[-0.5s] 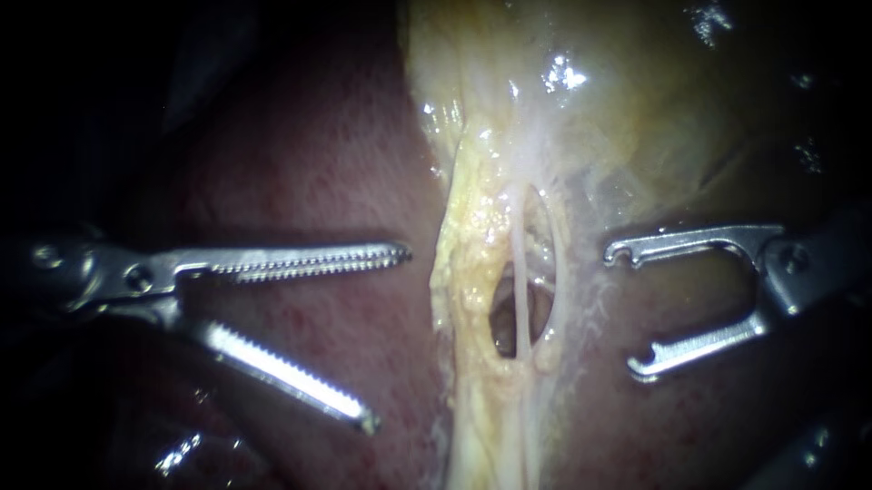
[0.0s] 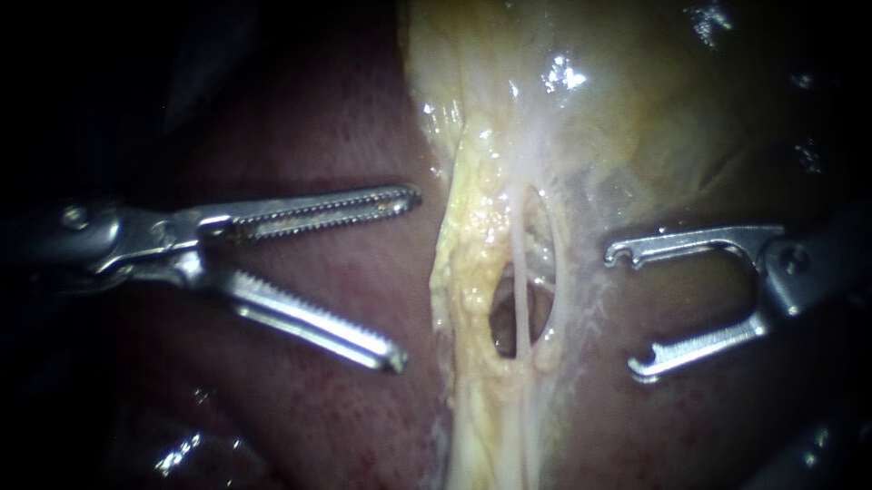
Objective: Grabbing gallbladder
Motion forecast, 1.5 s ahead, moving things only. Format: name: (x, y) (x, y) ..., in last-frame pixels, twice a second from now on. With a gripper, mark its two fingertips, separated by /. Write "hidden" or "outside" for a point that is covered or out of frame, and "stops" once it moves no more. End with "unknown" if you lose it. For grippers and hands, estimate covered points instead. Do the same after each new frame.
left gripper: (418, 197)/(403, 363) (452, 201)/(447, 331) (472, 228)/(468, 298) (481, 240)/(482, 252)

